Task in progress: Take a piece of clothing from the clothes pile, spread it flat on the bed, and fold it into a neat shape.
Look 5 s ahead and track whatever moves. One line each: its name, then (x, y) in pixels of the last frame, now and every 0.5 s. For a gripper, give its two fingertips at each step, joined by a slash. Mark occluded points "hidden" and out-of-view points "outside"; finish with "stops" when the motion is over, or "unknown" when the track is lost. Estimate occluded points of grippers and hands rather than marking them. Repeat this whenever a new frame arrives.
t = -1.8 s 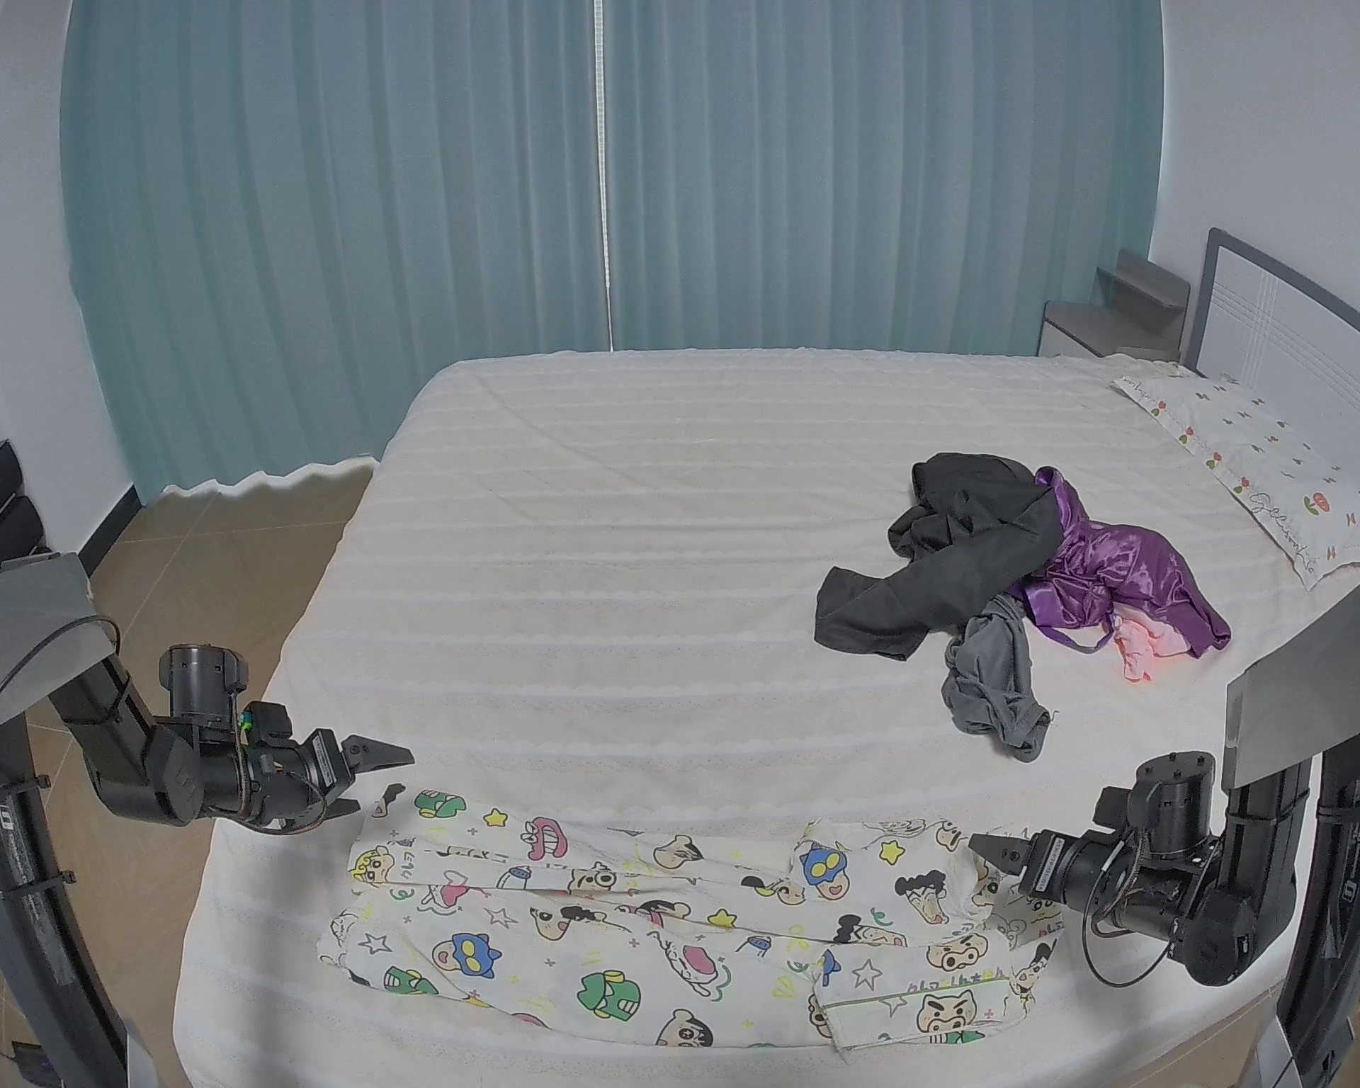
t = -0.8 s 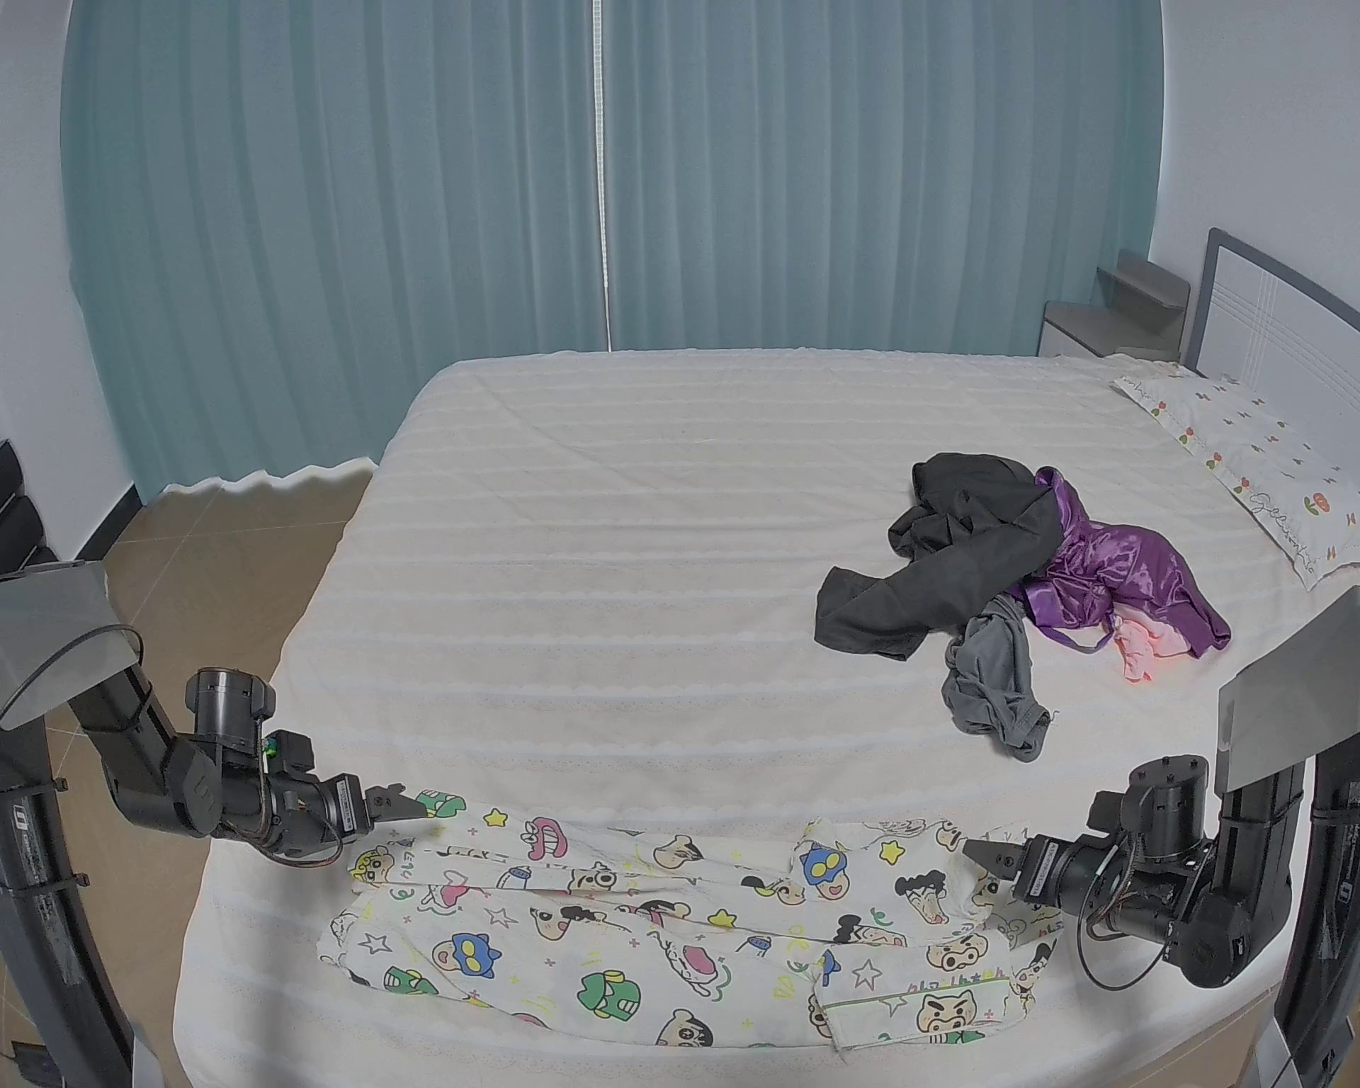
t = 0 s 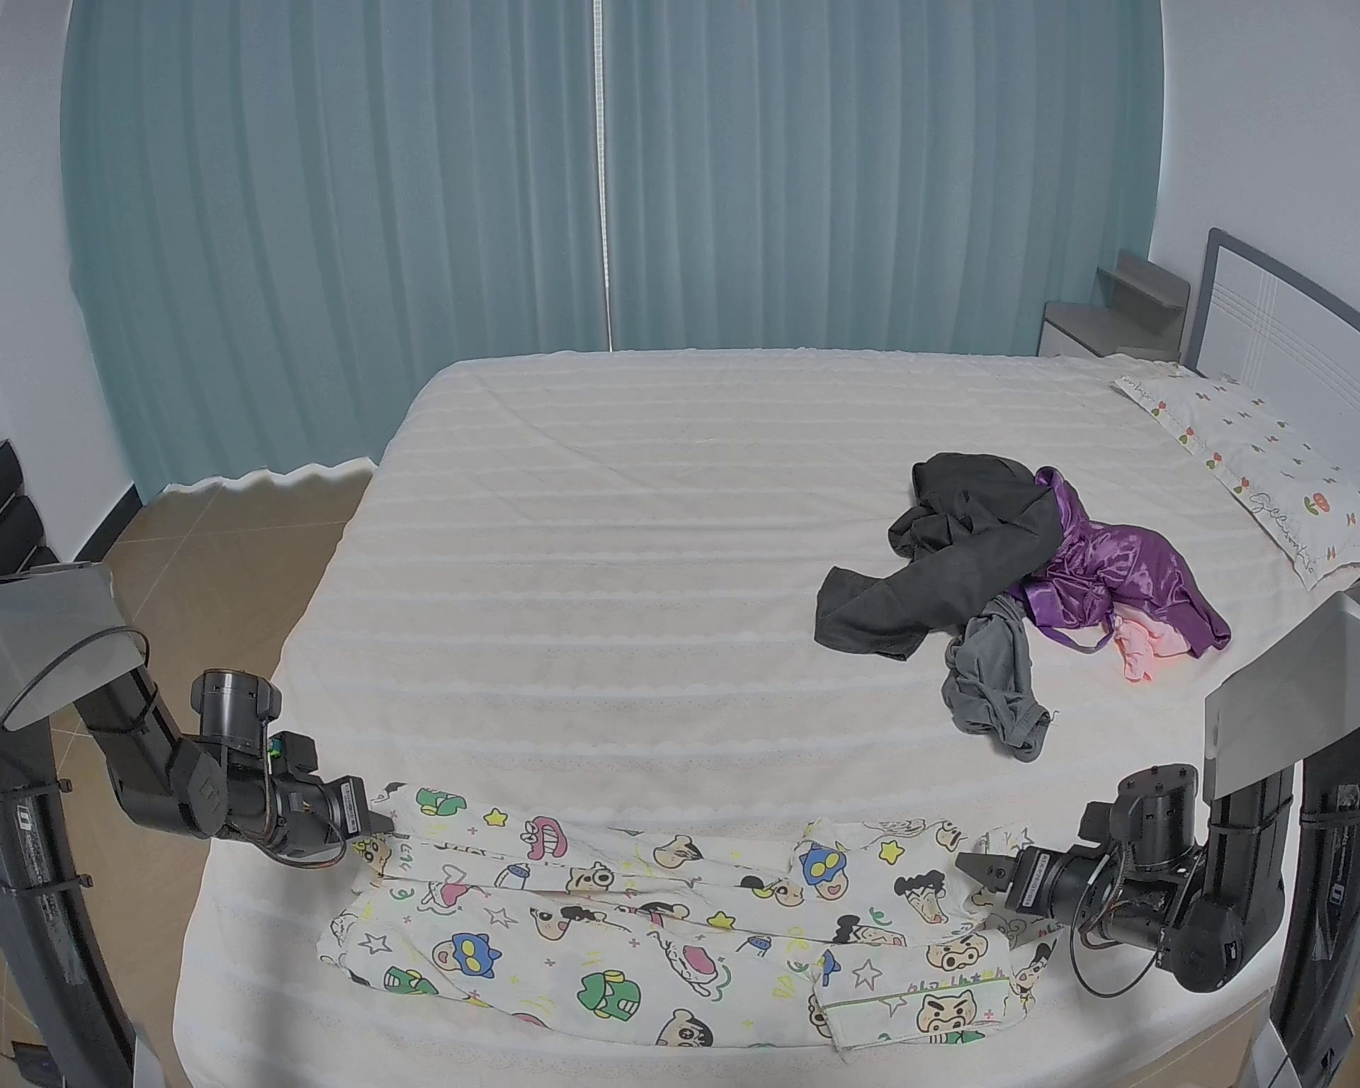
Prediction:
robot's left gripper: (387, 825)/(390, 824) (396, 770)/(399, 769) (392, 770)/(395, 770) (376, 838)/(380, 838) (368, 834)/(371, 834) (338, 843)/(405, 838) (336, 851)/(391, 814) (313, 825)/(359, 773) (314, 826)/(360, 775) (316, 832)/(362, 782) (308, 823)/(372, 798)
robot's right gripper: (961, 858)/(1034, 873) (958, 869)/(1031, 883) (955, 877)/(1028, 890) (954, 886)/(1027, 898) (954, 900)/(1028, 910) (970, 878)/(1043, 890) (961, 829)/(1031, 848) (833, 807)/(903, 831) (827, 888)/(903, 900) (869, 926)/(947, 935) (942, 837)/(1009, 867)

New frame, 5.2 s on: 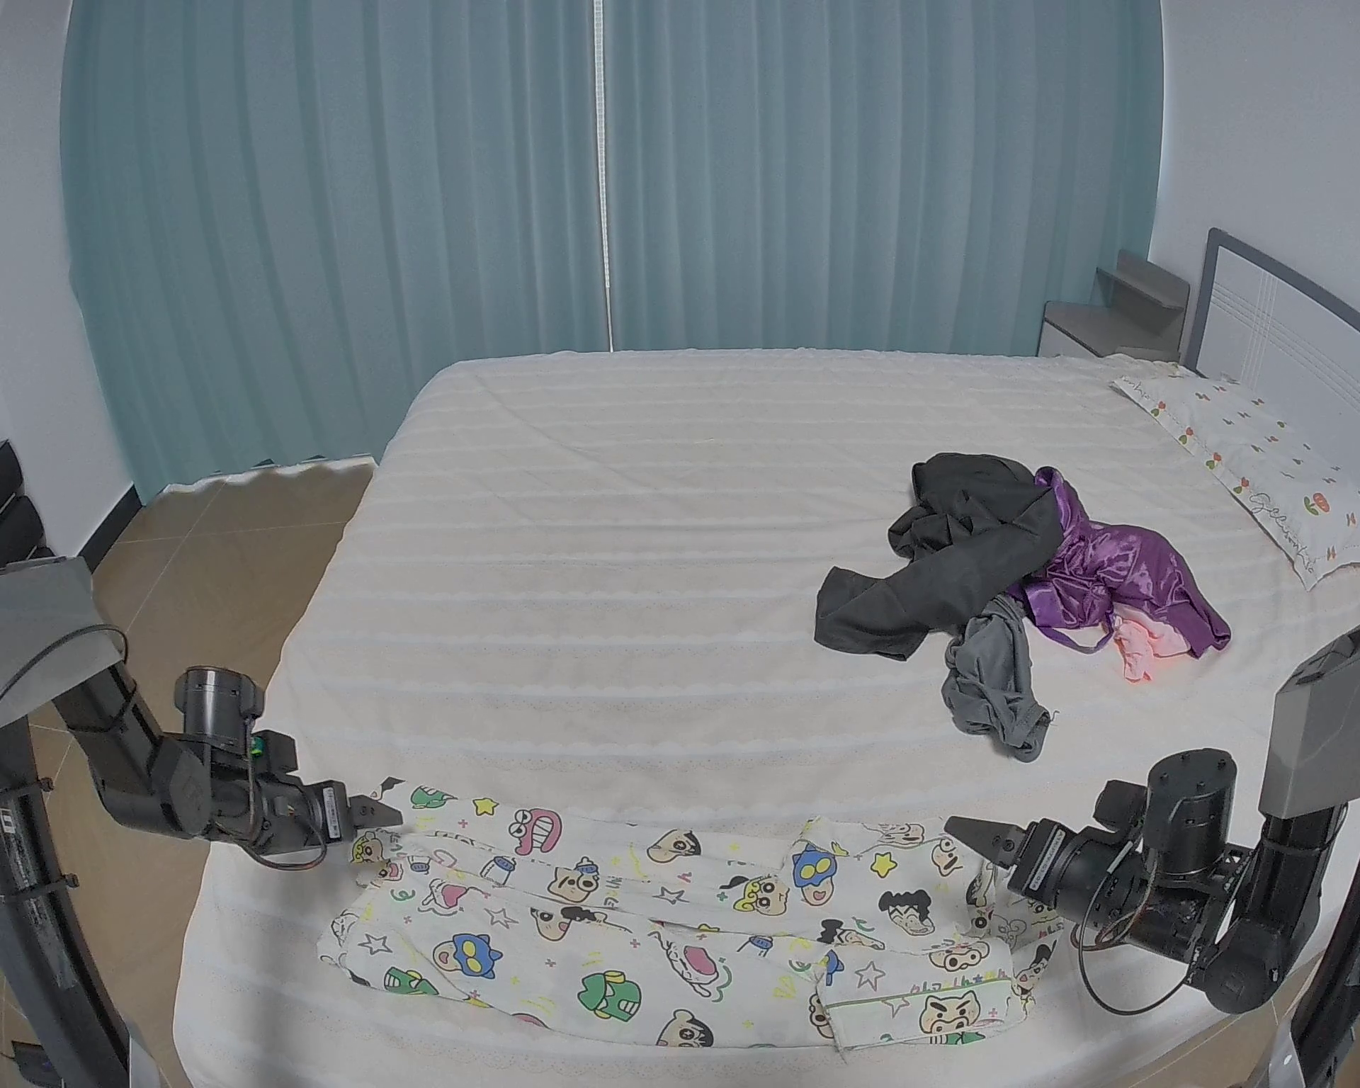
white cartoon-print garment: (682, 927) (682, 927) (682, 927) (678, 925) (639, 916) (561, 896) (463, 868) (485, 876) (507, 883) (528, 889) (542, 891)
robot's left gripper: (331, 836)/(405, 825) (346, 869)/(428, 881) (371, 874)/(440, 886) (397, 875)/(402, 876) (349, 840)/(355, 840) (254, 777)/(258, 776) (148, 721)/(152, 720) (196, 702)/(202, 701) (340, 732)/(347, 732) (525, 781)/(533, 781) (601, 806)/(609, 805)
robot's right gripper: (954, 820)/(1017, 853) (953, 817)/(1017, 850) (955, 815)/(1019, 849) (963, 812)/(1025, 849) (970, 807)/(1031, 845) stops

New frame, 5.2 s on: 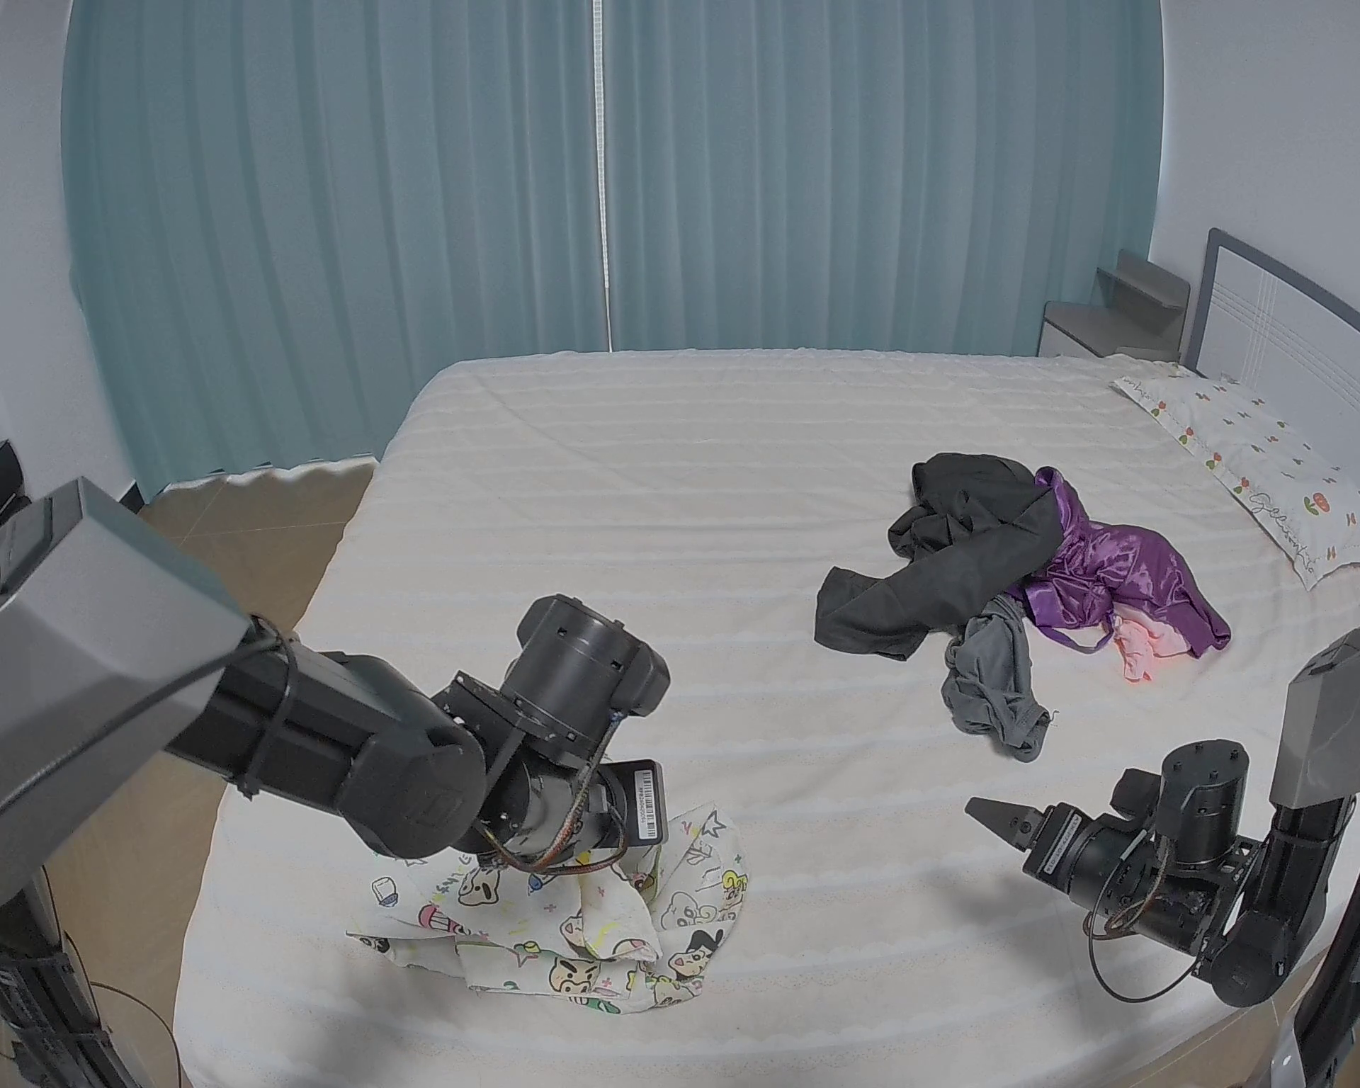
white cartoon-print garment: (548, 892) (561, 895) (563, 895) (565, 879) (584, 856) (625, 854) (714, 854) (731, 867) stops
robot's left gripper: (616, 818)/(623, 817) (589, 843)/(704, 839) (539, 837)/(664, 811) (481, 860)/(569, 797) (456, 854)/(528, 785) (456, 860)/(527, 791) (457, 872)/(527, 804) (460, 875)/(526, 809) stops
robot's right gripper: (973, 804)/(1035, 842) (971, 807)/(1033, 844) (968, 809)/(1030, 845) (958, 820)/(1022, 855) (948, 833)/(1015, 866) (932, 845)/(1002, 873) (874, 889)/(949, 905) (812, 903)/(886, 912) (766, 930)/(845, 929) (847, 918)/(851, 917) (877, 878)/(880, 878)

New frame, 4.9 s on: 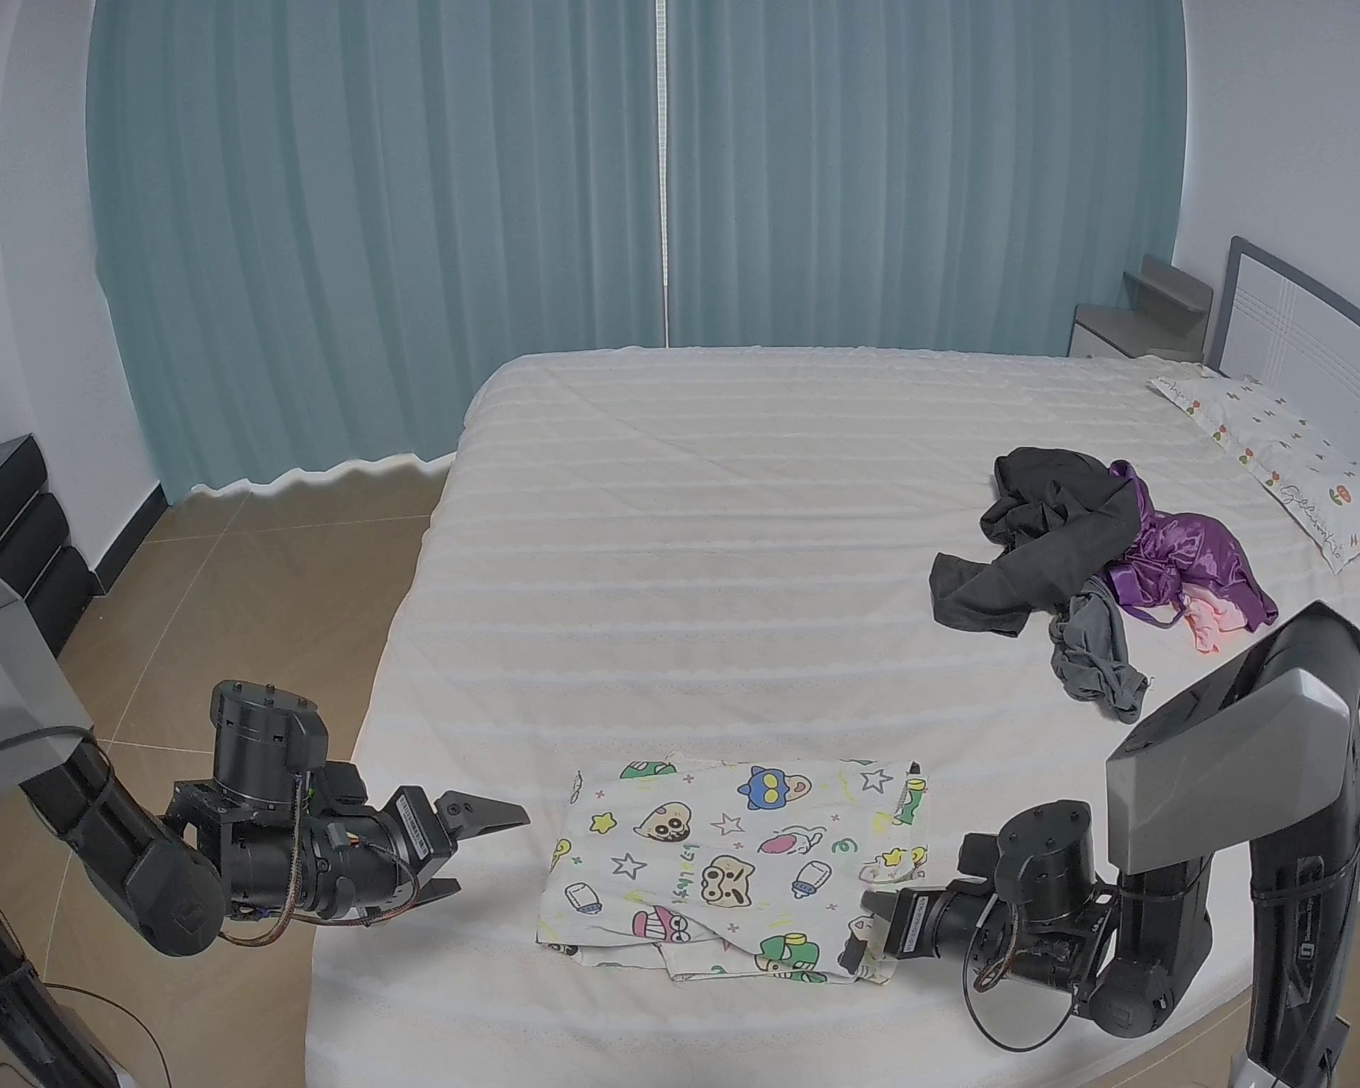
robot's right gripper: (872, 889)/(876, 889) (900, 843)/(903, 843) (859, 879)/(930, 882) (785, 911)/(869, 903) (823, 893)/(836, 892) (878, 857)/(881, 858) (891, 842)/(895, 842) (893, 848)/(906, 848) (865, 812)/(946, 817) (840, 757)/(916, 773) (825, 768)/(899, 784)

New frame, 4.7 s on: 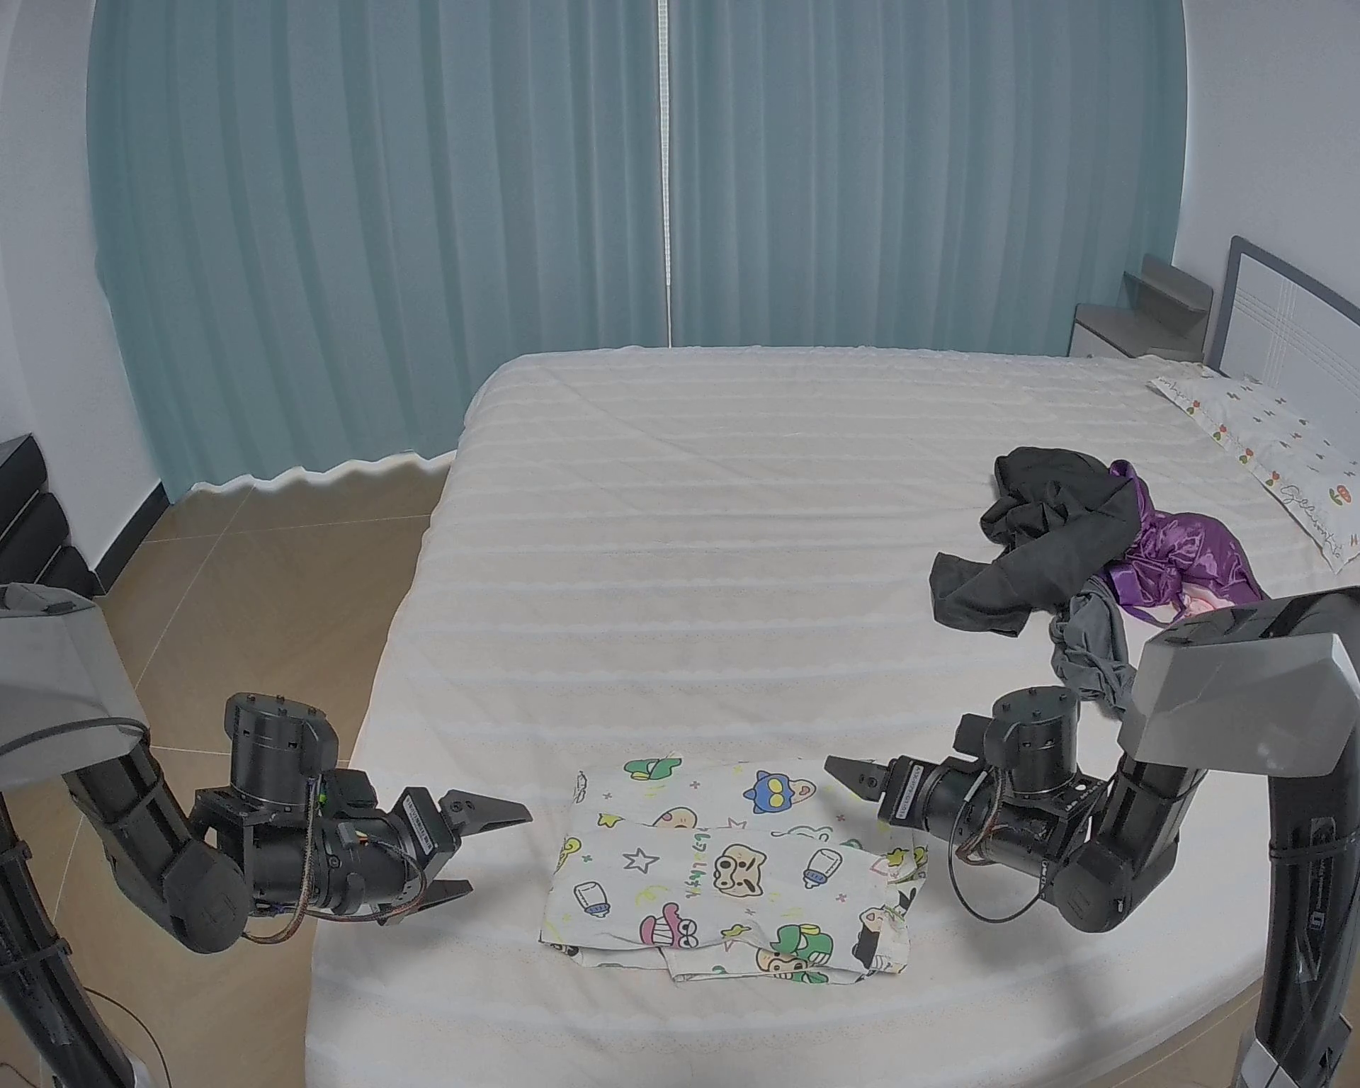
robot's right gripper: (831, 762)/(906, 779) (845, 775)/(887, 785) (894, 763)/(897, 763) (904, 752)/(907, 753) (914, 749)/(917, 750) (905, 727)/(975, 755) (818, 852)/(899, 867) (807, 927)/(892, 929) (784, 939)/(869, 935) (849, 941)/(853, 940) (889, 963)/(893, 962)

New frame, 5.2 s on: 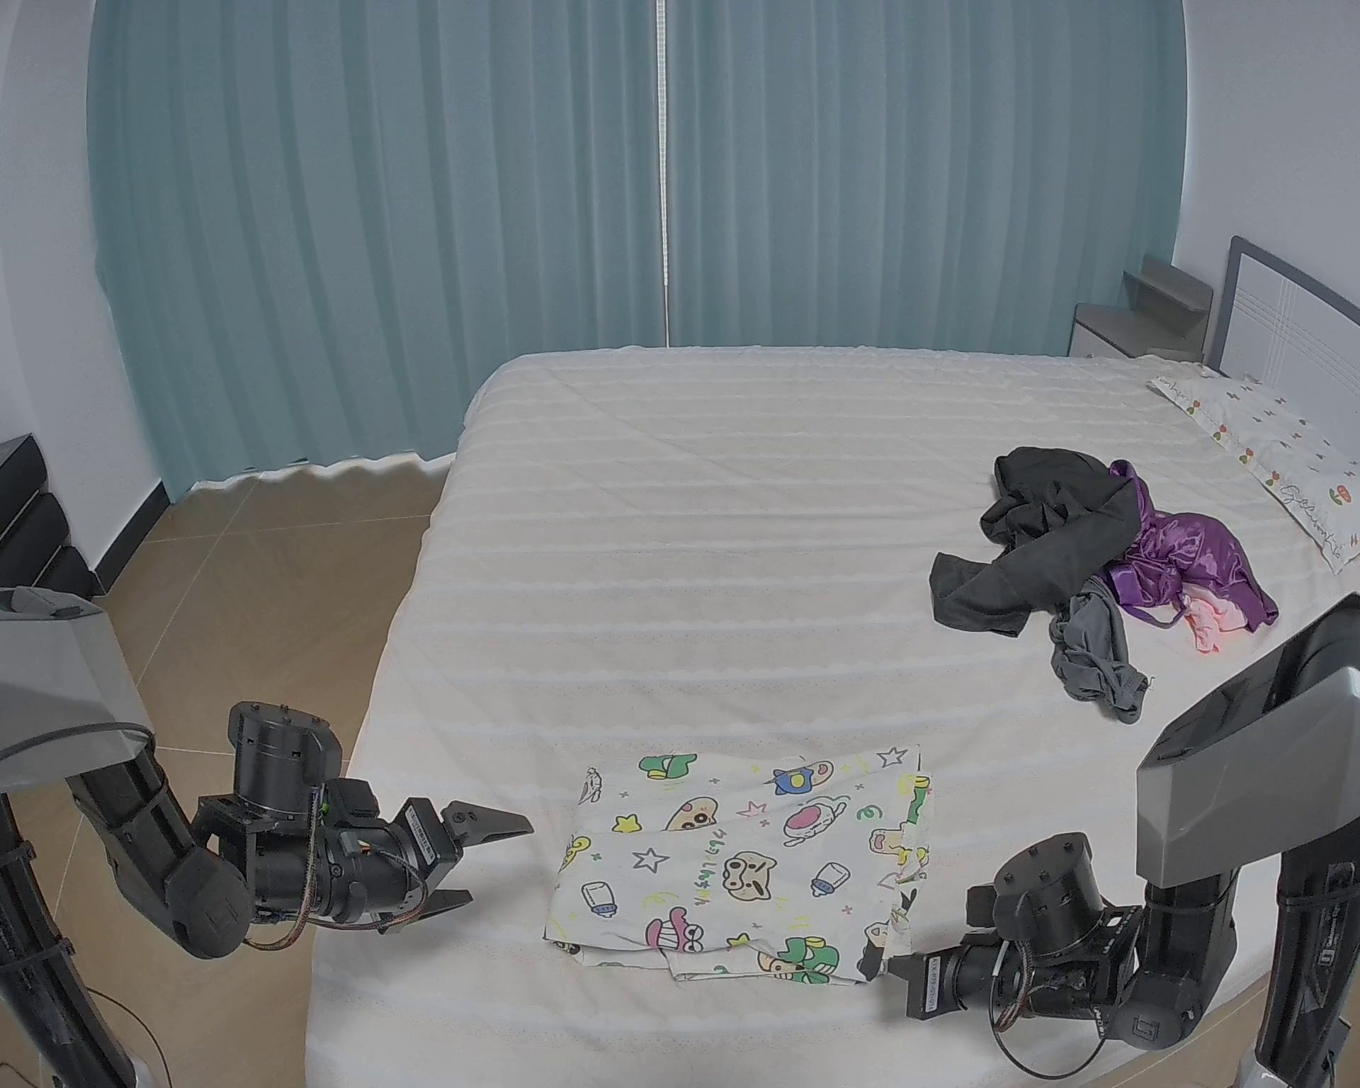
white cartoon-print garment: (742, 865) (742, 865) (742, 865) (742, 865) (744, 868) (747, 873) (751, 872) (755, 864) (760, 857) (763, 852) (766, 848)
robot's left gripper: (469, 893)/(527, 827) (484, 854)/(554, 816) (539, 825)/(616, 809) (583, 837)/(662, 828) (643, 848)/(650, 847) (644, 863)/(650, 863) (642, 861)/(648, 861) (650, 834)/(656, 833) (652, 832)/(658, 831) stops
robot's right gripper: (894, 960)/(899, 959) (876, 936)/(961, 925) (850, 871)/(930, 872) (819, 863)/(897, 865) (823, 861)/(860, 862) (847, 866)/(853, 866) (852, 860)/(857, 860) (856, 847)/(861, 848) (862, 832)/(867, 833) (866, 824)/(870, 825) (869, 821)/(874, 822)

